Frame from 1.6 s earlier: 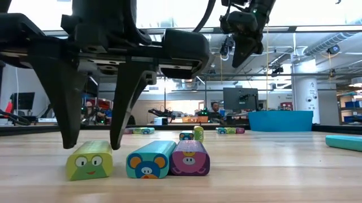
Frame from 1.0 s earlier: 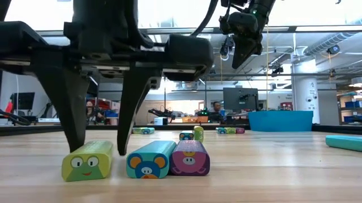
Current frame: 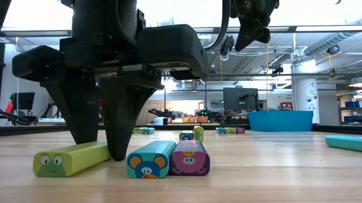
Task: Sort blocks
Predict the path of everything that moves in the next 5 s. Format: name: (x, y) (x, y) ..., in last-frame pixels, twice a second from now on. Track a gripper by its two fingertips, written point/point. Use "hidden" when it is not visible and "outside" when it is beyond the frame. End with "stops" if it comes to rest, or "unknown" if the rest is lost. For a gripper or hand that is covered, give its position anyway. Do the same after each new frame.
green frog block: (74, 158) (79, 159) (83, 159) (97, 137) (149, 28) (169, 3) (189, 7) (202, 14) (214, 21) (224, 27) hidden
left gripper: (89, 155)/(118, 160) (91, 155)/(120, 161) (93, 156)/(123, 161) (105, 135)/(131, 139) (152, 27)/(162, 26) (171, 3)/(179, 0) (189, 6)/(199, 1) (192, 7)/(198, 1) (195, 8)/(198, 0) (195, 13)/(197, 4) (186, 30)/(194, 23)
right gripper: (235, 50)/(238, 51) (235, 50)/(238, 52) (235, 51)/(238, 52) (234, 48)/(237, 50) (228, 37)/(231, 39) (207, 10)/(208, 11) (203, 11)/(204, 12) (210, 13)/(213, 16) (217, 16)/(222, 19) (223, 17)/(229, 21) outside

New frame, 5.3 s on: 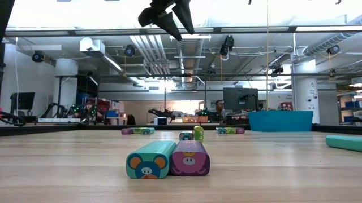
left gripper: (180, 41)/(192, 34) (178, 42)/(190, 36) (171, 48)/(183, 42) (164, 55)/(176, 48) (157, 61)/(170, 54) (148, 77)/(158, 70) (155, 77)/(158, 76) (172, 93)/(175, 91) (182, 100)/(186, 98) (181, 115)/(185, 113) (175, 128)/(179, 127)
right gripper: outside outside outside outside (229, 39)/(232, 42) (225, 57)/(227, 59) (221, 57)/(223, 59) (223, 55)/(225, 57) (233, 59)/(235, 60) stops

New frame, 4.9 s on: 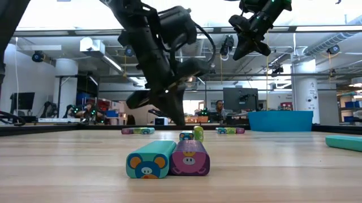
teal mouse block: (187, 136) (186, 133) (186, 133) (180, 135) (174, 136) (171, 136) (169, 136) (162, 127) (140, 84) (119, 41) hidden
left gripper: (180, 126)/(184, 125) (157, 135)/(162, 134) (169, 106)/(174, 104) (170, 119)/(180, 119) (172, 133)/(185, 133) (171, 136)/(185, 137) (169, 137)/(182, 138) (165, 129)/(176, 130) (146, 86)/(154, 87) (126, 41)/(132, 42) outside

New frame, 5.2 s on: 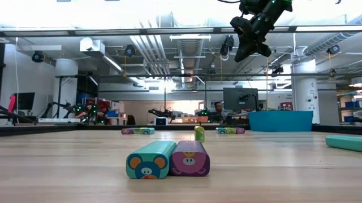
left gripper: outside outside outside outside (109, 65)/(119, 59) (130, 83)/(139, 78) (140, 77)/(149, 73) (136, 76)/(144, 72) (133, 75)/(138, 71) (124, 77)/(127, 74) (111, 74)/(115, 70)
right gripper: (235, 61)/(237, 63) (233, 60)/(236, 62) (232, 59)/(234, 61) (228, 56)/(230, 58) (226, 55)/(228, 57) (222, 61)/(224, 62) (212, 69)/(214, 71) (208, 58)/(210, 60) (204, 47)/(207, 50) (210, 50)/(214, 52) (243, 60)/(247, 61)

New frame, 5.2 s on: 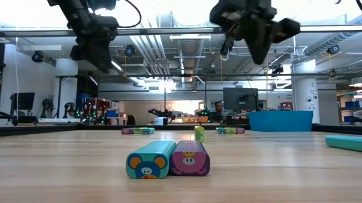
teal block: (347, 143) (347, 143) (347, 143) (347, 142) (347, 142) (346, 141) (342, 143) (339, 144) (334, 145) (233, 29) hidden
left gripper: (106, 73)/(111, 69) (102, 75)/(108, 72) (95, 80)/(100, 76) (93, 78)/(98, 75) (91, 77)/(97, 74) (91, 76)/(96, 72) (96, 74)/(101, 70) (101, 72)/(105, 69) (109, 68)/(113, 64) (119, 17)/(122, 15) outside
right gripper: (256, 64)/(260, 64) (300, 74)/(305, 74) (339, 99)/(348, 99) (337, 111)/(352, 111) (335, 123)/(356, 124) (334, 134)/(359, 135) (339, 139)/(357, 141) (344, 145)/(355, 147) (345, 148)/(350, 151) (229, 27)/(242, 28) outside

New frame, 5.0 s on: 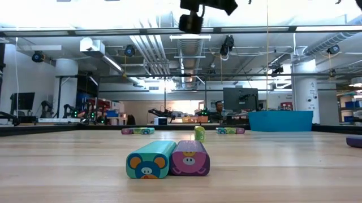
right gripper: outside outside outside outside (161, 6)/(170, 19) (183, 32)/(184, 46) (181, 35)/(182, 46) (179, 35)/(180, 46) (178, 35)/(179, 45) stops

